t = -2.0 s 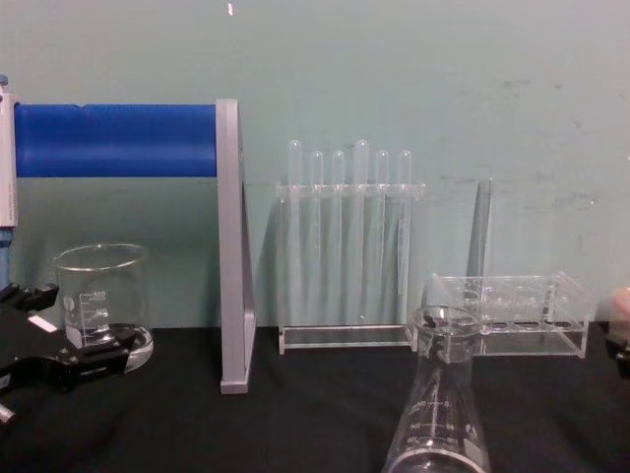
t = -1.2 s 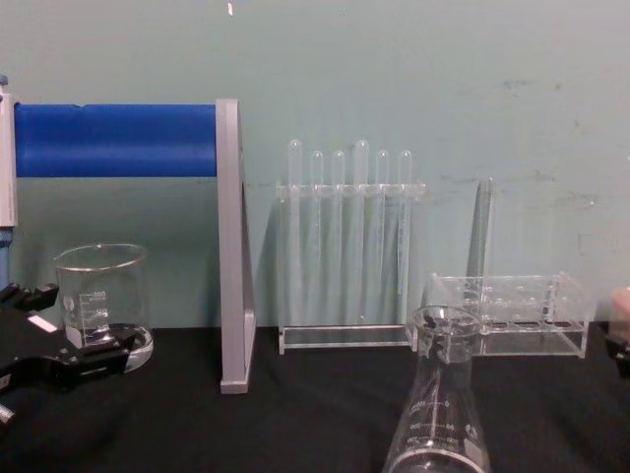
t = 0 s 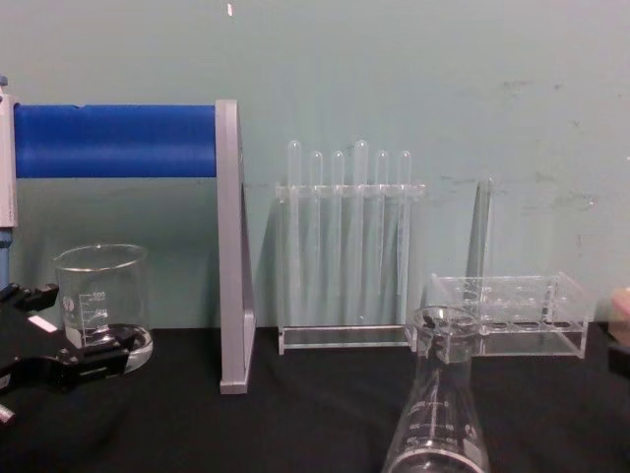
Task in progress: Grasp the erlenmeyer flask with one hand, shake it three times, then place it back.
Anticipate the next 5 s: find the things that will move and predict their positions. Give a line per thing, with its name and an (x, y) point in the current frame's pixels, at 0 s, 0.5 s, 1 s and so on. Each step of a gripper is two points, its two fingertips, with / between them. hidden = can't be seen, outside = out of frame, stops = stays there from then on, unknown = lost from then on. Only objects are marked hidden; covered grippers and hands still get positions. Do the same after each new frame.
glass erlenmeyer flask: (438, 425) (438, 425) (438, 425) (438, 425) (438, 425) (438, 425) (438, 425) (440, 424) (440, 420) (439, 393) (425, 359)
robot's right gripper: (615, 351)/outside (552, 387)/(612, 344) (479, 414)/(532, 358) (430, 383)/(485, 335) (404, 368)/(461, 327) (396, 367)/(455, 328) (399, 364)/(453, 327) (411, 354)/(441, 334) (413, 353)/(440, 336) (416, 313)/(443, 298) (416, 269)/(444, 256)

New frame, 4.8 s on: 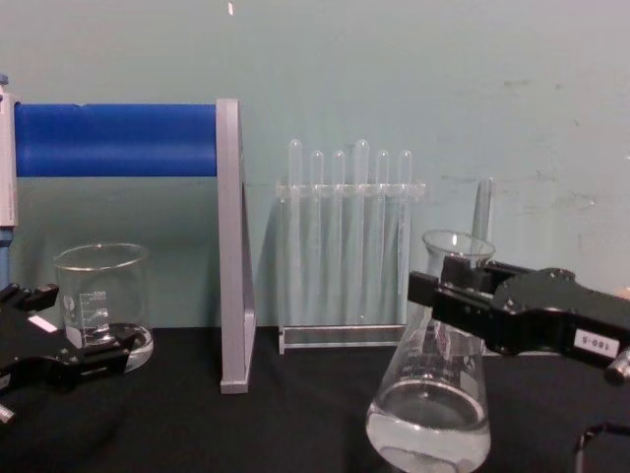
glass erlenmeyer flask: (436, 361) (409, 357) (382, 353) (357, 355) (404, 327) (451, 299) (439, 296) (427, 294) (378, 312) (328, 338) (376, 317)
robot's right gripper: (415, 278)/(443, 264) (416, 268)/(444, 255) (392, 261)/(422, 249) (301, 285)/(334, 268) (295, 282)/(328, 264) (433, 222)/(463, 212) (527, 203)/(559, 195) (488, 200)/(519, 192) (345, 227)/(377, 214) (287, 253)/(320, 237) (341, 236)/(372, 222)

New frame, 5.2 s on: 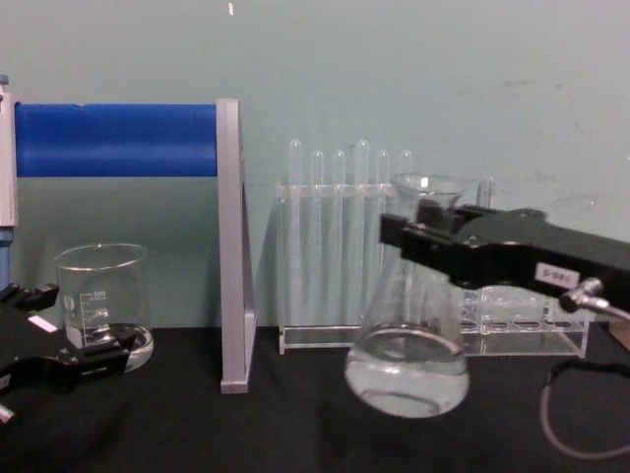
glass erlenmeyer flask: (412, 301) (511, 279) (549, 282) (498, 285) (397, 303) (337, 351) (360, 336) (451, 285) (531, 265) (546, 274) (500, 282)
robot's right gripper: (391, 220)/(421, 209) (495, 206)/(526, 197) (532, 209)/(564, 201) (481, 209)/(512, 201) (372, 219)/(404, 208) (305, 261)/(337, 244) (325, 249)/(357, 233) (433, 202)/(464, 191) (520, 191)/(551, 182) (534, 201)/(566, 193) (472, 207)/(503, 197)

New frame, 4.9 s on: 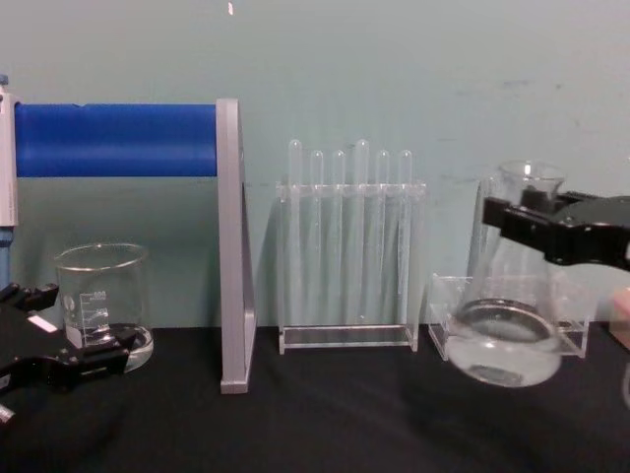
glass erlenmeyer flask: (510, 279) (461, 295) (430, 319) (425, 354) (421, 390) (419, 404) (418, 413) (417, 422) (421, 426) stops
robot's right gripper: (488, 204)/(519, 195) (418, 221)/(449, 210) (405, 232)/(435, 220) (395, 276)/(425, 263) (393, 313)/(423, 300) (390, 336)/(420, 322) (387, 345)/(417, 332) (385, 348)/(415, 334) (380, 351)/(420, 331) (368, 358)/(434, 326) (374, 356)/(440, 324)

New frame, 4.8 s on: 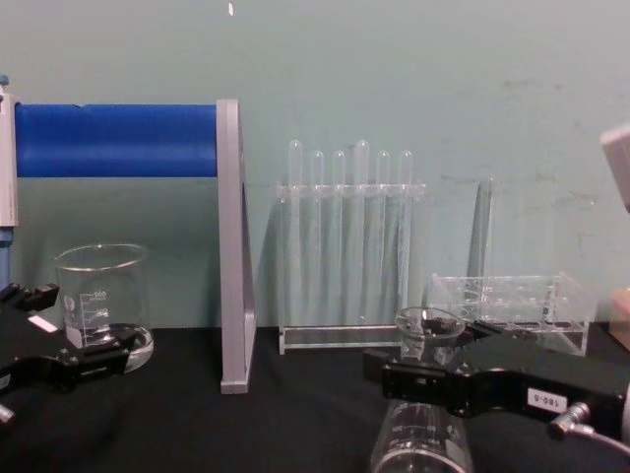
robot's right gripper: (368, 358)/(434, 326) (386, 369)/(449, 332) (421, 386)/(481, 344) (481, 377)/(540, 336) (533, 326)/(600, 296) (510, 317)/(585, 280) (512, 330)/(584, 283) stops

